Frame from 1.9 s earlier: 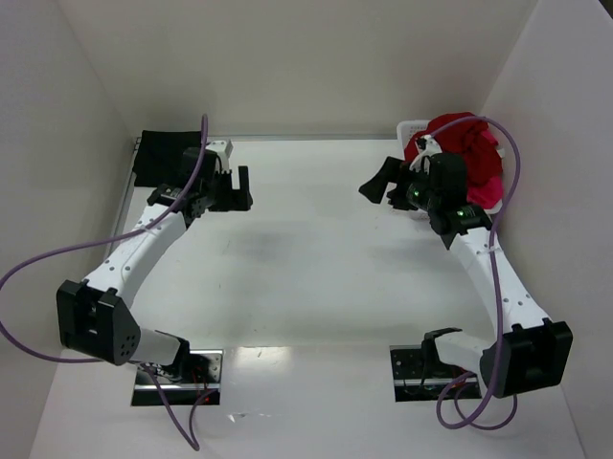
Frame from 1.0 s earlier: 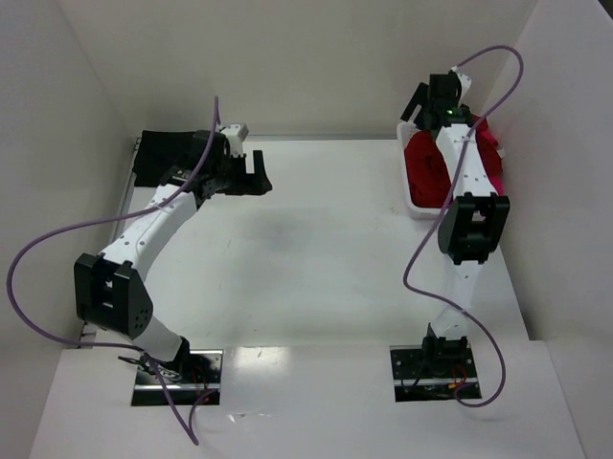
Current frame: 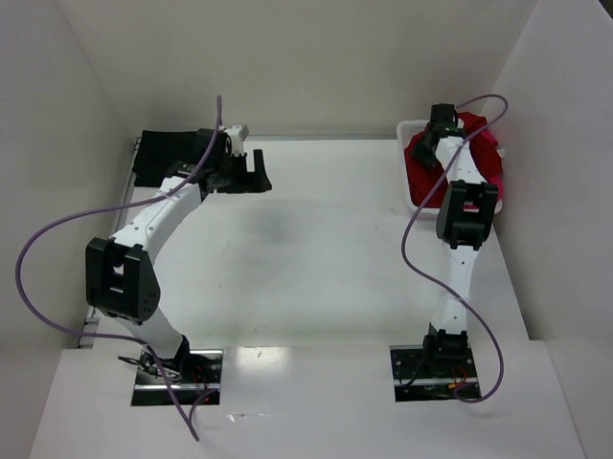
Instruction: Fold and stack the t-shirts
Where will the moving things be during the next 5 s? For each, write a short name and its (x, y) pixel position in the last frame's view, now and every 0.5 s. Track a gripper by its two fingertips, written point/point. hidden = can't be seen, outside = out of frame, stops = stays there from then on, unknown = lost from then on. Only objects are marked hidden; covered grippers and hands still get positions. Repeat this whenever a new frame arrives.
pink t-shirt: (460, 176) (443, 161) (427, 140) (420, 144) (425, 150) (435, 170) (438, 176) (438, 176) (428, 165) (408, 146) (401, 145)
dark red t-shirt: (452, 160) (442, 132) (433, 115) (446, 131) (453, 142) (451, 167) (450, 174) (448, 172) (447, 155) (445, 122) (443, 115)
robot's left gripper: (244, 188)/(271, 187) (249, 185)/(274, 184) (251, 177)/(276, 176) (249, 181)/(274, 179) (251, 180)/(275, 178) (255, 184)/(278, 182) (256, 188)/(279, 186) (256, 191)/(279, 189) (257, 192)/(279, 190) (258, 192)/(280, 190) (252, 186)/(275, 184)
robot's right gripper: (414, 159)/(417, 161) (431, 129)/(431, 129) (412, 73)/(412, 73) (461, 95)/(461, 95) (492, 49)/(493, 49) (470, 119)/(470, 120) (429, 139)/(450, 151) (415, 162)/(440, 175) (428, 168)/(428, 168) (433, 87)/(433, 87) (479, 70)/(479, 70)

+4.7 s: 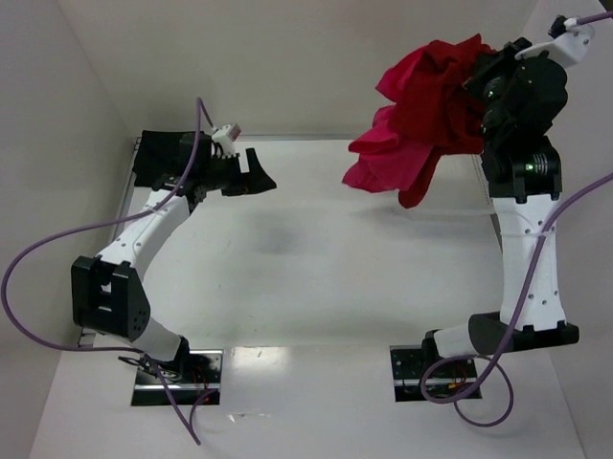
pink t-shirt: (398, 138) (403, 151) (408, 165) (413, 179) (418, 193) (421, 202) (421, 201) (421, 190) (419, 179) (417, 187) (414, 192)
dark red t-shirt: (443, 107) (442, 123) (440, 139) (439, 154) (437, 170) (436, 181) (436, 179) (441, 163) (447, 143) (445, 143) (440, 146)
robot's left gripper: (253, 187)/(276, 185) (254, 189)/(276, 186) (257, 189)/(278, 186) (259, 195)/(280, 192) (260, 196)/(280, 193) (260, 198)/(280, 195) (261, 203)/(281, 199) (261, 201)/(282, 197) (263, 200)/(282, 197) (317, 197)/(331, 201) (385, 189)/(399, 203)
robot's right gripper: (480, 56)/(480, 56) (478, 92)/(478, 92) (462, 111)/(462, 111) (429, 150)/(455, 164) (426, 154)/(452, 167) (429, 152)/(454, 164) (442, 161)/(449, 164) (453, 142)/(453, 142) (488, 79)/(488, 79) (474, 85)/(474, 85) (458, 87)/(458, 87)

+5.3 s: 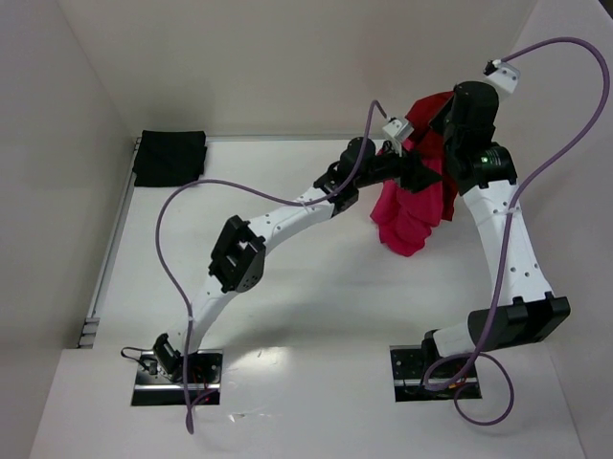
pink t-shirt: (410, 199) (409, 201) (391, 198) (294, 175) (250, 196) (252, 224) (273, 238) stops
dark red t-shirt: (437, 153) (439, 153) (429, 168) (416, 188) (412, 192) (410, 194) (409, 194) (414, 185) (437, 164) (460, 175) (455, 177)
robot's left gripper: (427, 165)/(442, 177) (431, 169)/(431, 169) (397, 162)/(397, 162) (316, 103)/(316, 103) (234, 119)/(234, 119) (269, 186)/(269, 186) (289, 180)/(289, 180) (284, 179)/(284, 179) (281, 182)/(281, 182) (281, 188)/(281, 188) (282, 189)/(282, 189)
robot's right gripper: (445, 109)/(445, 109) (454, 108)/(454, 108) (459, 95)/(475, 106) (445, 103)/(465, 115) (402, 138)/(426, 148) (381, 145)/(410, 152) (398, 164)/(428, 173) (418, 173)/(418, 173) (455, 122)/(455, 122) (477, 137)/(480, 139) (422, 128)/(449, 142)

